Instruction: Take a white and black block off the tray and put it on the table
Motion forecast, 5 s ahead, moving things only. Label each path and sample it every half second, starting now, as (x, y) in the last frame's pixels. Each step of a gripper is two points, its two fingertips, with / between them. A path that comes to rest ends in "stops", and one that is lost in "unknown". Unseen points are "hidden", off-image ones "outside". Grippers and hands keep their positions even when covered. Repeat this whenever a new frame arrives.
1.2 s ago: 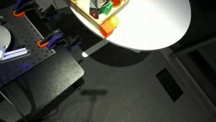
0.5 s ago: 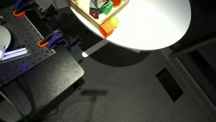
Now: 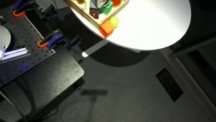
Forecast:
white and black block: (99, 3) (99, 3) (99, 3) (99, 3) (99, 3) (99, 3) (99, 3) (99, 2) (100, 2) (102, 1) (104, 2)

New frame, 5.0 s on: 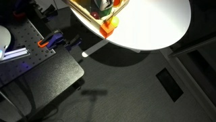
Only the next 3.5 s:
white and black block: (104, 2) (110, 3) (118, 8) (123, 11) (128, 12) (134, 13) stops
robot gripper: outside outside (122, 4)/(126, 7) (127, 6)/(131, 8) (128, 5)/(135, 5) (129, 3)/(138, 0) outside outside

